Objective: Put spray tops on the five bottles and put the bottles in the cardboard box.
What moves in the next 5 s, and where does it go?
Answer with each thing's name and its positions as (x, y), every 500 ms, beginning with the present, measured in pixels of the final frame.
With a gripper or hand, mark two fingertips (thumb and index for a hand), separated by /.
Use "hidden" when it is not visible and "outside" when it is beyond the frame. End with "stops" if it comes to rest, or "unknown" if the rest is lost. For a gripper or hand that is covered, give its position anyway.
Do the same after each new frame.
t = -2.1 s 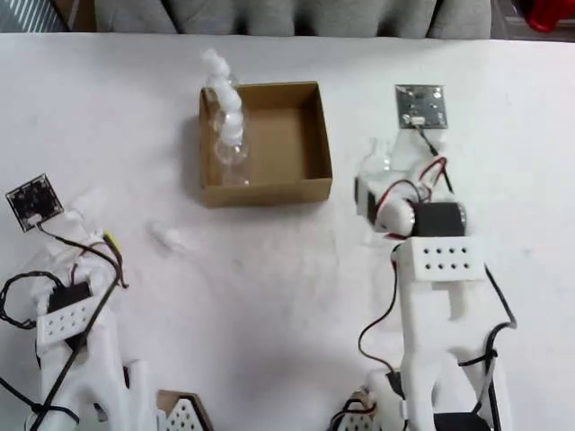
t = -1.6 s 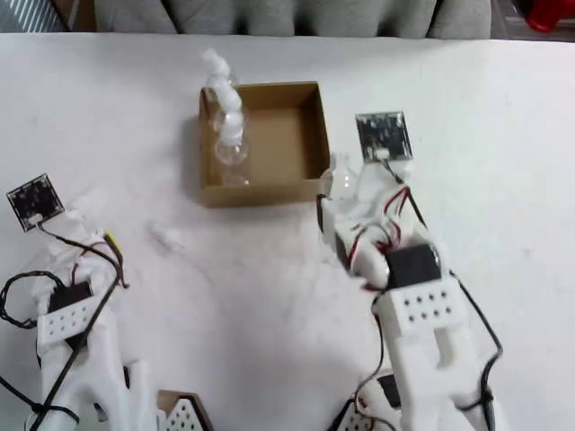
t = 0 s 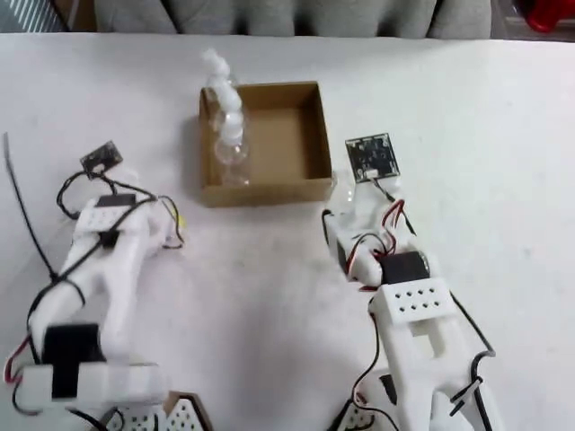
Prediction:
clear plastic bottle: (342, 219) (342, 219) (342, 219) (314, 227) (301, 227) (288, 227) (277, 226) stops
white spray top with tube: (177, 245) (169, 251) (158, 250) hidden hidden hidden (209, 92) (221, 103) (234, 114) (241, 136) (248, 157)
left gripper: (146, 235)/(183, 228) (153, 237)/(182, 230) (147, 233)/(167, 229) (133, 196)/(158, 192) (148, 152)/(183, 146) (164, 107)/(209, 100) (179, 74)/(231, 65) (193, 87)/(241, 79) (208, 99)/(252, 92) (218, 124)/(259, 117) (229, 149)/(266, 142)
right gripper: (325, 211)/(365, 201) (325, 211)/(365, 201) (325, 211)/(365, 201) (295, 224)/(335, 210) (279, 224)/(320, 208) (263, 225)/(304, 206) (250, 225)/(292, 204) stops

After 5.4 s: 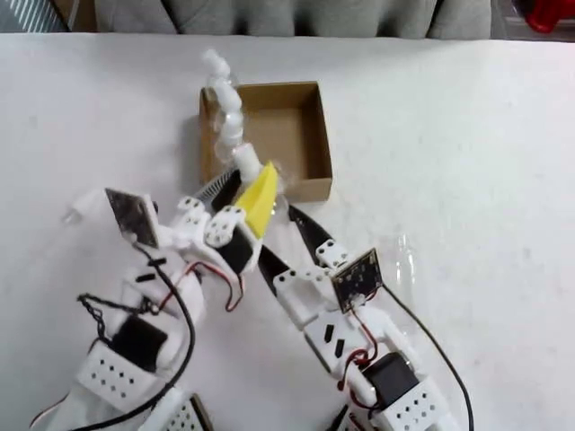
clear plastic bottle: (276, 227) (275, 228) (277, 228) (286, 223) (295, 218) (304, 210) (312, 200) (307, 200) (295, 208) (282, 215) (285, 222)
white spray top with tube: (253, 174) (257, 180) (262, 181) (276, 173) (290, 165) (312, 158) (338, 153) (334, 154) (312, 159) (289, 164) (298, 175)
left gripper: (238, 169)/(271, 162) (243, 176)/(280, 177) (248, 178)/(289, 187) (238, 186)/(287, 199) (228, 193)/(285, 210) (240, 203)/(263, 209) (289, 247)/(295, 252) (312, 270)/(317, 277) (305, 265)/(311, 272) (299, 261)/(305, 268) (303, 258)/(309, 263)
right gripper: (249, 228)/(289, 205) (249, 230)/(289, 206) (251, 230)/(291, 207) (265, 230)/(304, 201) (278, 230)/(316, 196) (289, 204)/(330, 191) (305, 192)/(342, 189) (300, 194)/(337, 191) (283, 205)/(322, 197) (265, 215)/(307, 202) (270, 222)/(312, 207)

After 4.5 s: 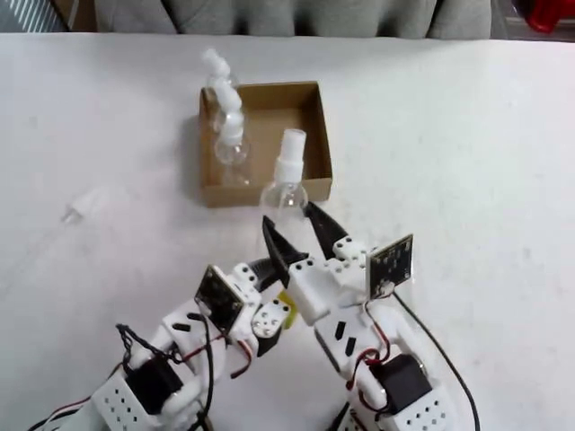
clear plastic bottle: (282, 215) (285, 222) (293, 215) (305, 194) (305, 177) (299, 145) (301, 120) (302, 101) (300, 97) stops
white spray top with tube: (289, 164) (298, 175) (314, 174) (331, 159) (323, 140) (310, 102) (309, 75) (311, 57) (309, 56) stops
left gripper: (299, 261)/(305, 268) (303, 258)/(309, 263) (302, 255)/(307, 260) (263, 249)/(269, 255) (199, 242)/(207, 248) (177, 246)/(184, 251) (176, 248)/(183, 253) (176, 248)/(183, 253) (176, 248)/(183, 253) (180, 251)/(187, 257) (181, 252)/(188, 258)
right gripper: (265, 215)/(307, 202) (270, 222)/(312, 207) (280, 213)/(324, 200) (293, 190)/(340, 179) (289, 172)/(337, 160) (282, 140)/(326, 131) (284, 114)/(326, 107) (288, 95)/(327, 90) (288, 91)/(325, 87) stops
human hand: outside outside outside outside outside outside outside outside (313, 429)/(334, 425) (311, 421)/(323, 410) (311, 422)/(321, 411)

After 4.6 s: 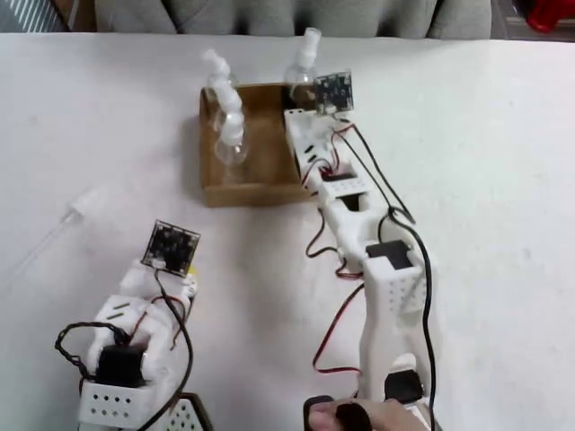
right gripper: (285, 88)/(322, 86) (285, 89)/(322, 87) (285, 90)/(322, 88) (285, 90)/(322, 88) (285, 91)/(322, 89) (287, 95)/(323, 92) (290, 100)/(324, 95) (290, 101)/(324, 95) (290, 101)/(324, 95) (291, 102)/(325, 96) (292, 106)/(325, 99)
human hand: (311, 419)/(320, 407) (311, 423)/(322, 412) (311, 426)/(323, 417) (310, 425)/(324, 418) (308, 421)/(326, 418) (308, 418)/(330, 421) (308, 415)/(333, 423) (311, 414)/(335, 424) (313, 415)/(336, 425) (313, 415)/(336, 425) outside

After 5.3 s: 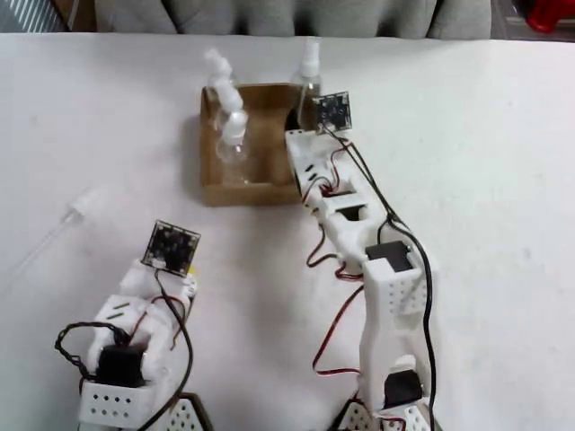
right gripper: (293, 109)/(325, 101) (293, 109)/(325, 101) (293, 109)/(325, 101) (293, 109)/(325, 101) (293, 109)/(325, 101) (293, 107)/(326, 100) (293, 102)/(331, 97) (297, 106)/(341, 99) (309, 118)/(354, 106) (372, 133)/(416, 131) (419, 162)/(462, 166)

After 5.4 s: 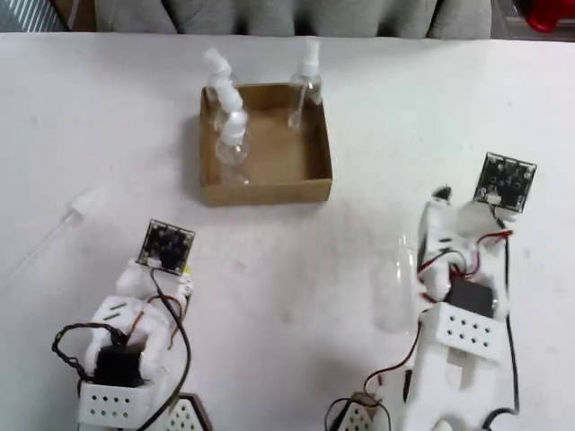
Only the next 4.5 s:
clear plastic bottle: (397, 284) (397, 284) (397, 284) (397, 284) (397, 284) (397, 284) (397, 284) (398, 283) (400, 282) (417, 277)
right gripper: (447, 186)/(490, 192) (445, 255)/(488, 259) (401, 263)/(446, 254) (388, 268)/(435, 257) (375, 273)/(423, 260) (375, 276)/(423, 264) (379, 277)/(427, 267) (381, 277)/(424, 274) (388, 270)/(427, 273) (407, 263)/(441, 271)

